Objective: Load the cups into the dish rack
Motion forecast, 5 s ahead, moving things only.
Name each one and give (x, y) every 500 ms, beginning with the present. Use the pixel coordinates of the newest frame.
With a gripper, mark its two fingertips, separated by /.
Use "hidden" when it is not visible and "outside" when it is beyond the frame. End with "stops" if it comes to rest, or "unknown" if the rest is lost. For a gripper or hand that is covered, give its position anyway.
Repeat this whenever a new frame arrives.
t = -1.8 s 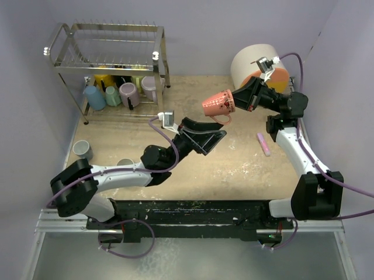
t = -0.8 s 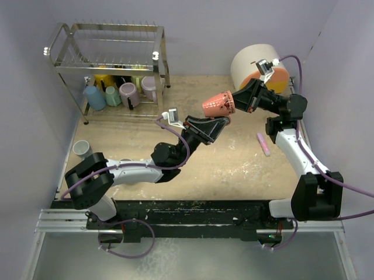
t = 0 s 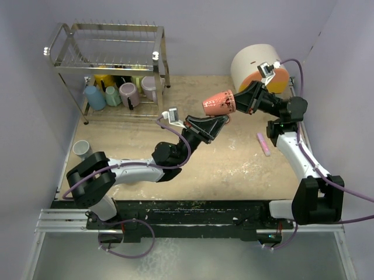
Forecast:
salmon pink mug: (219, 105) (202, 113) (185, 121) (168, 125) (153, 122) (142, 116) (139, 110) (140, 106) (143, 104) (144, 103) (144, 101)
robot's left gripper: (226, 114)/(227, 114) (212, 117)/(213, 117) (193, 130)/(194, 130) (170, 137)/(172, 137) (152, 129)/(153, 129) (142, 125)/(144, 125) (139, 119)/(140, 118) (140, 113)/(141, 112) (144, 111)/(145, 110) (143, 109)/(145, 109) (143, 107)/(144, 107)
robot's right gripper: (222, 101)/(222, 100) (224, 105)/(223, 101) (226, 108)/(228, 103) (230, 118)/(232, 113) (232, 124)/(236, 117) (234, 124)/(238, 117) stops

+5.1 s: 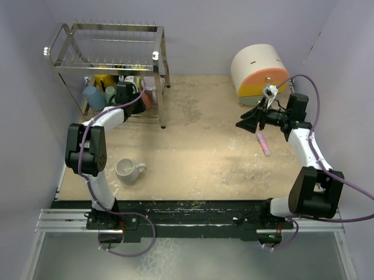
salmon pink mug: (144, 101) (144, 100) (144, 100) (144, 100) (144, 100) (144, 100) (144, 100) (144, 100) (144, 100) (145, 101) (155, 107)
metal dish rack: (112, 71) (112, 71) (112, 71) (112, 71) (112, 71) (112, 71) (112, 71) (112, 71) (112, 71) (114, 72) (125, 77)
blue cup: (95, 98) (95, 98) (95, 98) (95, 98) (95, 98) (95, 98) (95, 98) (95, 98) (95, 98) (96, 99) (105, 105)
mint green mug: (113, 96) (113, 96) (113, 96) (113, 96) (113, 96) (113, 96) (113, 96) (113, 96) (113, 96) (114, 97) (123, 102)
mauve mug with black handle: hidden hidden hidden (129, 95) (129, 95) (129, 95) (129, 95) (129, 95) (129, 95) (130, 96) (139, 101)
large lavender mug: (153, 87) (153, 87) (153, 87) (153, 87) (153, 87) (153, 87) (153, 87) (153, 87) (153, 87) (153, 88) (163, 93)
yellow mug: (104, 79) (104, 79) (104, 79) (104, 79) (104, 79) (104, 79) (104, 79) (104, 79) (104, 79) (105, 79) (114, 84)
black mug: (122, 76) (122, 76) (122, 76) (122, 76) (122, 76) (122, 76) (122, 76) (122, 76) (122, 76) (122, 76) (131, 81)
pale lime mug: (138, 76) (138, 76) (138, 76) (138, 76) (138, 76) (138, 76) (138, 76) (138, 76) (138, 76) (139, 76) (149, 81)
robot's left gripper: (143, 107)/(145, 107) (141, 106)/(147, 105) (139, 107)/(148, 105) (135, 118)/(148, 115) (134, 121)/(150, 120) (152, 120)/(166, 124) (151, 105)/(167, 109) (155, 94)/(167, 97) (162, 95)/(166, 97) (164, 96)/(168, 97) (176, 101)/(180, 102)

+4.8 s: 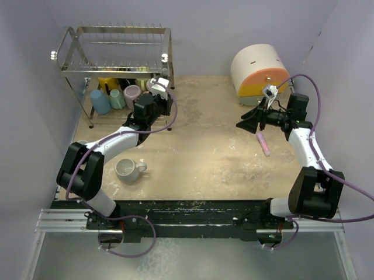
salmon pink mug: (149, 104) (166, 112) (180, 121) (185, 124) stops
metal dish rack: (118, 74) (138, 83) (154, 92) (161, 96) stops
white speckled mug: (128, 170) (128, 170) (128, 170) (128, 170) hidden hidden hidden (128, 170) (128, 170) (128, 172) (136, 172)
blue cup: (100, 102) (116, 112) (129, 121) (133, 124) stops
mint green mug: (117, 99) (133, 109) (146, 117) (150, 120) stops
mauve mug with black handle: (133, 97) (150, 107) (163, 116) (168, 119) stops
large lavender mug: (157, 90) (174, 99) (188, 107) (193, 110) stops
yellow mug: (109, 81) (123, 90) (135, 97) (140, 100) stops
black mug: (126, 79) (141, 87) (154, 94) (158, 97) stops
pale lime mug: (143, 78) (160, 86) (173, 93) (178, 96) stops
robot's left gripper: (171, 98)/(174, 100) (190, 108)/(194, 110) (213, 123)/(216, 125) (212, 122)/(222, 130) (198, 131)/(212, 142) (164, 145)/(183, 152) (136, 164)/(157, 159) (124, 157)/(133, 151) (127, 163)/(134, 158) (133, 165)/(135, 164) (141, 164)/(143, 163)

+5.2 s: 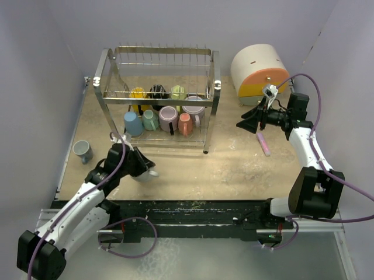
white speckled mug: (142, 170) (169, 171) (187, 164) (190, 148) (187, 138) (184, 133) (184, 121) (191, 109) (199, 108) (200, 107) (199, 104)
robot's left gripper: (152, 164)/(154, 163) (176, 165)/(177, 165) (196, 171)/(196, 173) (198, 150)/(198, 152) (197, 141)/(199, 143) (193, 137)/(194, 139) (193, 128)/(194, 131) (206, 116)/(207, 120) (210, 117)/(211, 121) (214, 119)/(215, 123) (203, 103)/(209, 124)
robot's right gripper: (237, 124)/(241, 116) (237, 124)/(242, 115) (240, 124)/(244, 113) (228, 145)/(228, 135) (224, 144)/(222, 133) (223, 143)/(226, 130) (224, 144)/(224, 124) (214, 145)/(211, 128) (207, 133)/(205, 123) (204, 129)/(204, 128) (202, 125)/(202, 124)

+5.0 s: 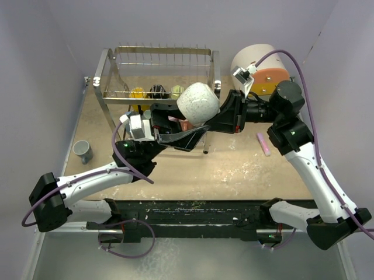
white speckled mug: (199, 104) (195, 96) (196, 58) (193, 40) (174, 52) (176, 53) (174, 61) (172, 61) stops
robot's left gripper: (201, 103)/(208, 124) (180, 106)/(189, 126) (171, 121)/(182, 140) (168, 145)/(180, 160) (161, 153)/(173, 165) (161, 154)/(172, 166) (161, 155)/(172, 167) (161, 155)/(172, 167) (159, 146)/(173, 158) (150, 135)/(170, 148) (144, 145)/(165, 154)
robot's right gripper: (202, 126)/(202, 124) (201, 116)/(201, 114) (201, 79)/(202, 77) (197, 59)/(199, 57) (181, 69)/(184, 67) (183, 70)/(185, 68) (182, 77)/(185, 76) (180, 71)/(186, 68) (176, 69)/(184, 59) (190, 77)/(196, 60) (228, 89)/(237, 70)

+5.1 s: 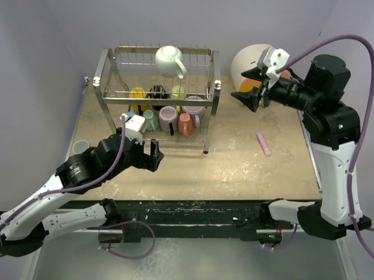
small grey mug: (83, 151) (83, 151) (83, 151) (83, 151) (83, 151) (83, 151) (82, 150) (89, 155) (97, 160) (118, 163) (132, 166)
robot's left gripper: (142, 146)/(163, 155) (142, 149)/(164, 155) (131, 155)/(145, 153) (108, 157)/(113, 154) (78, 142)/(88, 133) (80, 143)/(91, 136) (85, 144)/(91, 140) (90, 143)/(92, 142) (96, 149)/(98, 148) (124, 156)/(125, 154) (136, 157)/(137, 156)
robot's right gripper: (232, 92)/(241, 73) (235, 124)/(244, 110) (227, 142)/(233, 131) (231, 137)/(239, 125) (233, 137)/(241, 125) (232, 137)/(241, 125) (231, 138)/(239, 126) (230, 140)/(238, 129) stops

